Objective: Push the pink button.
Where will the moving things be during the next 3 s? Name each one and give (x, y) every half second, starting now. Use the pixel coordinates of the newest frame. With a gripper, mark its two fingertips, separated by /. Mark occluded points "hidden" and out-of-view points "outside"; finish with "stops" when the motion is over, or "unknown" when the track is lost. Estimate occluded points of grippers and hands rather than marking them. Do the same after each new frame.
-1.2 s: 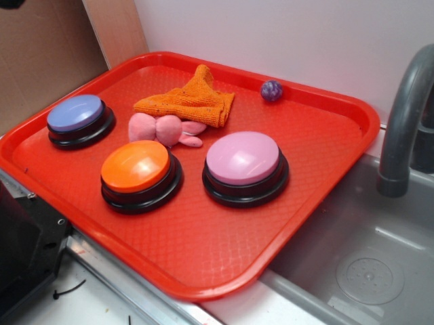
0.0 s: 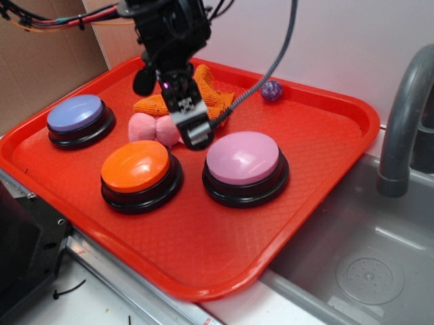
robot's right gripper: (191, 102)/(208, 135) (215, 139)/(223, 179) (231, 132)/(237, 170) (215, 127)/(220, 162) (204, 101)/(210, 135) (197, 93)/(203, 128) (183, 73)/(189, 110)

